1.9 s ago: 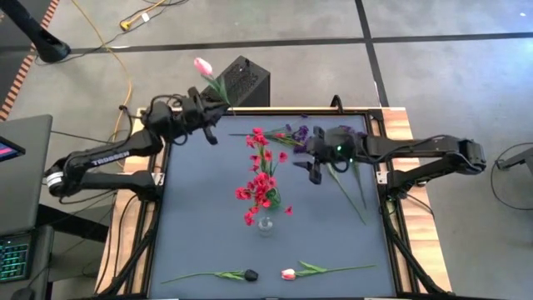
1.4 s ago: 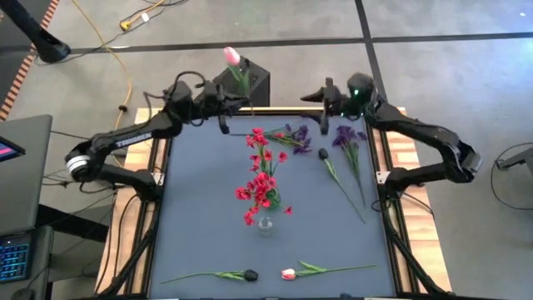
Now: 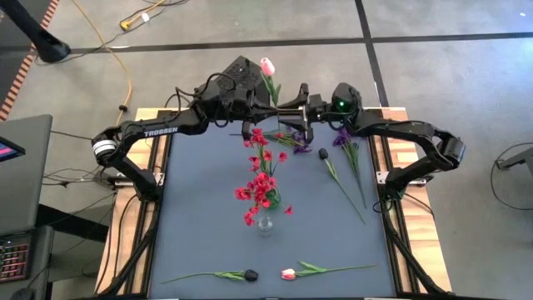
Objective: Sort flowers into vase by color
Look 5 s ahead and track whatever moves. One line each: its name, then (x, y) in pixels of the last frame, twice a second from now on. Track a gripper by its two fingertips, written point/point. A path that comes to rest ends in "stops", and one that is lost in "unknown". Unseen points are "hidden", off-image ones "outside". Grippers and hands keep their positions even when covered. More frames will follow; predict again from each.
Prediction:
pink tulip: (272, 86) (274, 89) (278, 89) (288, 98) (301, 131) (311, 167) (313, 173) (311, 167) (300, 148) (290, 153) (291, 163)
robot's left gripper: (276, 111)/(276, 111) (278, 113)/(278, 113) (278, 116)/(278, 116) (262, 105)/(261, 116) (243, 120)/(244, 130) (244, 131)/(244, 141) (248, 138)/(247, 148) stops
robot's right gripper: (278, 121)/(278, 108) (276, 119)/(276, 115) (278, 119)/(278, 119) (291, 120)/(291, 119) (299, 165)/(299, 165) (310, 199)/(309, 198) (293, 226)/(293, 225) (296, 187)/(295, 186) (287, 174)/(287, 173) (279, 179)/(279, 178) (276, 182)/(276, 181)

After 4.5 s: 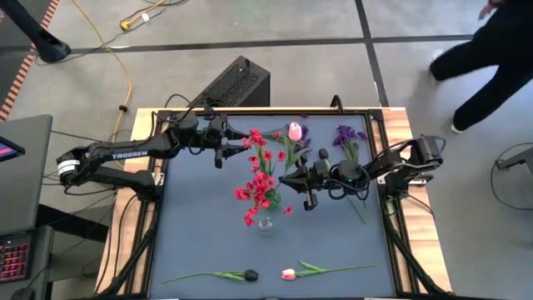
pink tulip: (290, 153) (291, 163) (293, 172) (292, 176) (294, 174) (297, 178) (299, 183) stops
robot's left gripper: (248, 137)/(248, 147) (248, 138)/(248, 147) (248, 137)/(248, 147) (248, 137)/(248, 147) (248, 138)/(248, 148) (248, 140)/(248, 150) (248, 140)/(247, 150) (249, 145)/(248, 155) (250, 150)/(249, 160) stops
robot's right gripper: (279, 179)/(279, 178) (276, 182)/(276, 181) (275, 185)/(274, 179) (276, 198)/(274, 184) (294, 200)/(293, 186) (314, 213)/(315, 199) (325, 233)/(326, 219) (334, 260)/(336, 245) (335, 280)/(335, 264) (336, 278)/(335, 264) (332, 269)/(332, 267)

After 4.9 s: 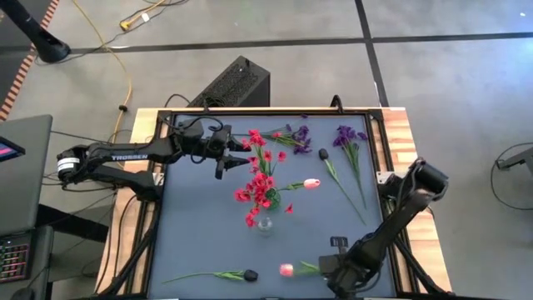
pink tulip: (314, 269) (311, 252) (307, 236) (314, 216) (320, 196) (311, 195) (306, 189) (318, 189) (326, 211) (321, 209) (314, 201)
robot's right gripper: (334, 270)/(334, 269) (320, 254)/(320, 253) (314, 231)/(314, 231) (330, 216)/(330, 216) (308, 195)/(308, 195) (293, 201)/(293, 201) (289, 189)/(289, 189) (308, 182)/(308, 181) (324, 224)/(324, 223) (308, 216)/(308, 215) (289, 200)/(289, 200)

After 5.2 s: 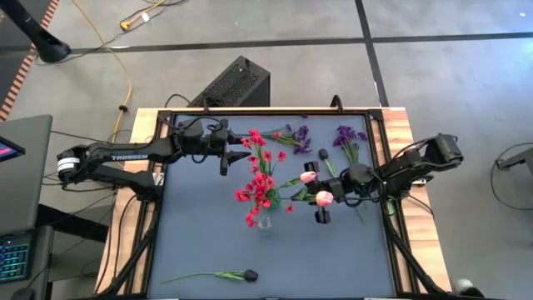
pink tulip: (311, 197) (293, 194) (281, 196) (282, 186) (292, 197) (282, 197) stops
robot's right gripper: (291, 198)/(291, 197) (282, 193)/(282, 193) (274, 196)/(273, 194) (276, 190)/(276, 187) (283, 196)/(282, 186) (294, 199)/(292, 185) (317, 199)/(317, 186) (337, 195)/(341, 185) (341, 188)/(346, 182) (342, 189)/(347, 184) (342, 189)/(342, 189)

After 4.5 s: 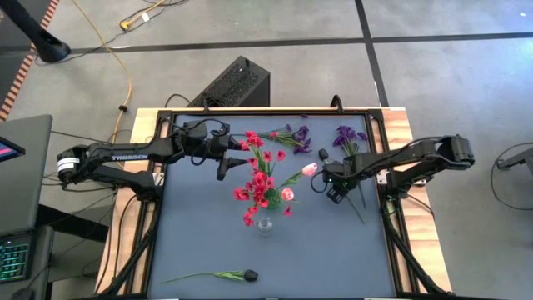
black tulip: (336, 177) (329, 173) (321, 169) (329, 168) (334, 223) (308, 234) (301, 242) (305, 248) (304, 253) stops
robot's left gripper: (249, 150)/(248, 161) (249, 150)/(248, 161) (249, 150)/(248, 161) (249, 150)/(248, 161) (249, 149)/(249, 160) (249, 149)/(248, 160) (242, 165)/(241, 175) (238, 198)/(236, 209) (237, 213)/(235, 226) (251, 220)/(246, 239) (253, 215)/(251, 234)
robot's right gripper: (341, 189)/(347, 184) (343, 189)/(343, 189) (332, 183)/(332, 183) (332, 184)/(332, 184) (319, 224)/(319, 224) (292, 232)/(292, 232) (285, 238)/(284, 238) (288, 244)/(288, 244) stops

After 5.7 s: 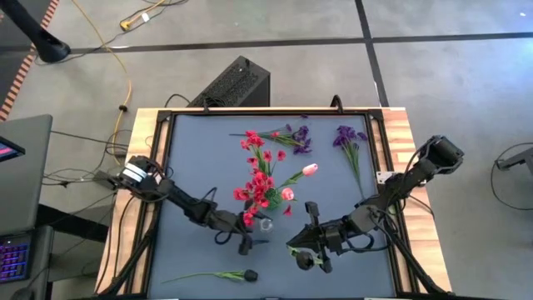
black tulip: (304, 256) (304, 257) (304, 256) (303, 250) (301, 248) (300, 246) (299, 244) (299, 244) (297, 246) (288, 255) (281, 265)
clear glass vase: (266, 227) (263, 225) (249, 214) (224, 194) (222, 195) stops
robot's left gripper: (272, 221)/(269, 241) (272, 221)/(270, 237) (253, 209)/(253, 221) (227, 188)/(229, 199) (226, 188)/(228, 205) (220, 186)/(222, 204) (205, 182)/(207, 201) (219, 190)/(216, 212) (239, 236)/(229, 258) (256, 243)/(250, 264) (257, 248)/(250, 269)
robot's right gripper: (288, 246)/(288, 245) (288, 247)/(288, 246) (288, 246)/(288, 246) (285, 239)/(285, 239) (284, 236)/(284, 236) (284, 237)/(284, 237) (284, 238)/(284, 237) (284, 238)/(284, 238) (285, 244)/(284, 244) (270, 261)/(270, 260) (256, 258)/(256, 258)

